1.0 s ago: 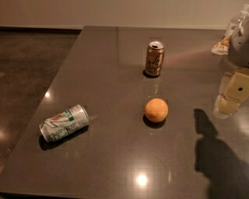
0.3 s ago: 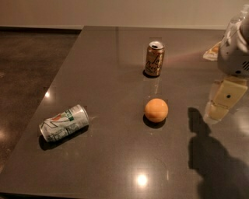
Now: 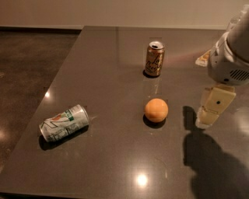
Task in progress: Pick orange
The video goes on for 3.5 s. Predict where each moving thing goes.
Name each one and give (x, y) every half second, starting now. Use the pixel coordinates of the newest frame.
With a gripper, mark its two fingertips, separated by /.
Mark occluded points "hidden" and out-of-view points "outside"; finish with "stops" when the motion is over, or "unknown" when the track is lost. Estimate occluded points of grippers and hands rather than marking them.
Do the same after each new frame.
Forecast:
orange: (156, 110) (156, 110) (156, 110) (156, 110) (156, 110) (156, 113) (159, 106) (163, 99)
robot gripper: (201, 126)/(197, 63) (186, 133)/(180, 74) (174, 137)/(167, 81) (164, 137)/(158, 87) (158, 131)/(154, 94) (155, 124)/(153, 101) (159, 118)/(155, 94) (162, 112)/(158, 88)

